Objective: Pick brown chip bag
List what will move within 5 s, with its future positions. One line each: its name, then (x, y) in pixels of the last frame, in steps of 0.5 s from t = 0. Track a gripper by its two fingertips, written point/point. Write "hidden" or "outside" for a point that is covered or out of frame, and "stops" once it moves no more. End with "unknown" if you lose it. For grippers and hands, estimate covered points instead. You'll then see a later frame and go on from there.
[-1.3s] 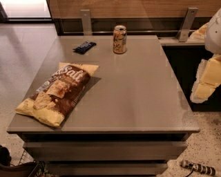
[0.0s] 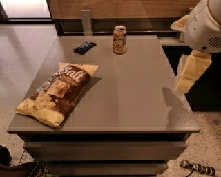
robot gripper with yellow fingers: (179, 93)/(171, 26) (148, 85)/(139, 17) (119, 86)/(112, 17) (101, 88)/(95, 19) (102, 87)/(96, 17) (90, 88)/(78, 29) (79, 94)/(61, 41) (64, 109)/(44, 58) (52, 120)/(31, 71) (49, 117)/(33, 77) (45, 112)/(35, 84)

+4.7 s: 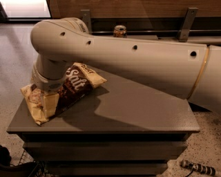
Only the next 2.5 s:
brown chip bag: (60, 91) (59, 88) (59, 86) (60, 83) (62, 76) (74, 61)
robot gripper with yellow fingers: (48, 117)/(34, 80) (44, 110)/(36, 87) (42, 107)/(37, 89) (44, 102)/(39, 84) (48, 87)/(42, 70) (66, 71)/(61, 52)

